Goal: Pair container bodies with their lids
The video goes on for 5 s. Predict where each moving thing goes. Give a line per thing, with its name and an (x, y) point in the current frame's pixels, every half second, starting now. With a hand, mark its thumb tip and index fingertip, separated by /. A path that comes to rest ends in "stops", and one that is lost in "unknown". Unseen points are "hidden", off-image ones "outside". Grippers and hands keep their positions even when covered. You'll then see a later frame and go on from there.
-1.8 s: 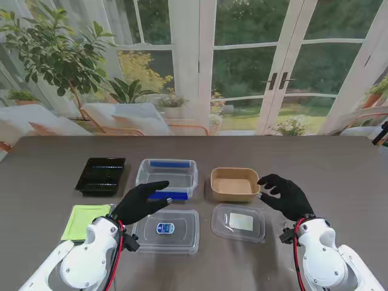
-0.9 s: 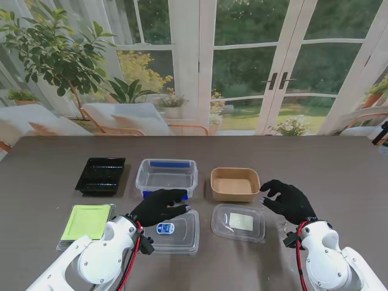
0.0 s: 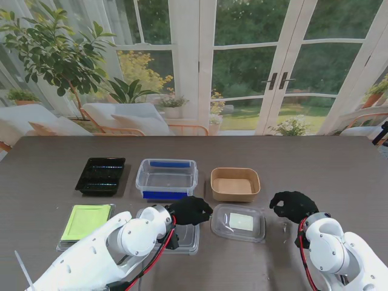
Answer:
left hand: (210, 216)/(212, 211) (209, 219)/(211, 215) (208, 221)/(211, 218) (208, 223)/(211, 220) (209, 224)/(213, 222) stops
right hand: (275, 209)/(270, 207) (276, 213)/(272, 213) (274, 216)/(271, 217) (272, 218)/(268, 219) (269, 217)/(266, 219) (267, 217)/(264, 219) (264, 219)/(261, 221) stops

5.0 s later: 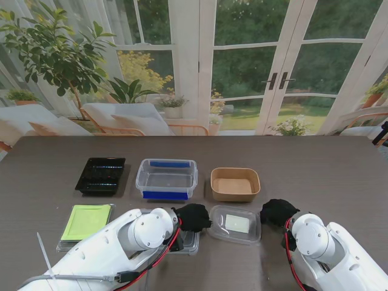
small clear lid with white label: (235, 225) (235, 226) (236, 220) (238, 215) (239, 207) (241, 198) (241, 189) (238, 182) (237, 179) stops
left hand: (208, 227)/(212, 224) (210, 227)/(213, 224) (211, 222)/(214, 219) (212, 219)/(215, 216) (214, 212)/(216, 209) (216, 202)/(219, 199) (218, 193)/(221, 189) (217, 185)/(219, 182) (215, 184)/(218, 181) stops
right hand: (265, 220)/(261, 221) (267, 222)/(262, 221) (270, 216)/(264, 214) (272, 211)/(265, 208) (273, 204)/(266, 200) (274, 196)/(267, 192) (274, 187)/(267, 184) (271, 180)/(264, 176) (269, 177)/(262, 174) stops

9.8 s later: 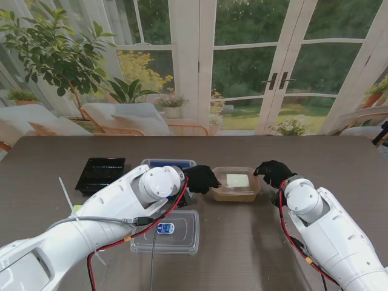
left hand: (216, 187)/(221, 185) (215, 188)/(220, 186) (215, 189)/(219, 187) (215, 189)/(219, 187) (214, 189)/(218, 187) (213, 187)/(217, 186) (212, 184)/(215, 183) (212, 179)/(217, 177) (214, 179)/(220, 177) (213, 182)/(219, 180) (213, 184)/(219, 184)

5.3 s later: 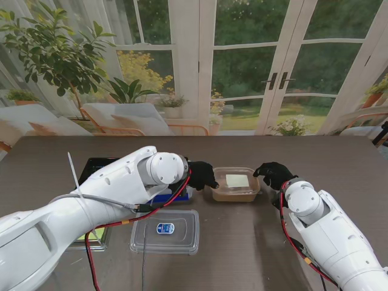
right hand: (264, 180)/(253, 176) (264, 181)/(253, 176) (263, 181)/(253, 177) (262, 182)/(251, 178) (259, 187)/(249, 184) (258, 190)/(248, 187) (258, 192)/(247, 188) (253, 188)/(242, 184) (248, 184)/(237, 180) (244, 183)/(233, 178) (243, 184)/(232, 180)

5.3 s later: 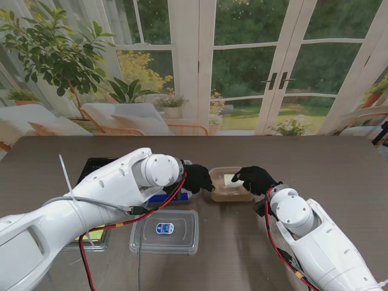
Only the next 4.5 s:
left hand: (210, 189)/(214, 189) (210, 189)/(214, 190) (210, 189)/(214, 190) (207, 188)/(211, 187) (203, 186)/(208, 184) (205, 180)/(210, 178) (211, 177)/(215, 175) (213, 178)/(218, 177) stops
right hand: (243, 185)/(232, 181) (240, 184)/(229, 181) (235, 186)/(225, 184) (234, 187)/(224, 186) stops

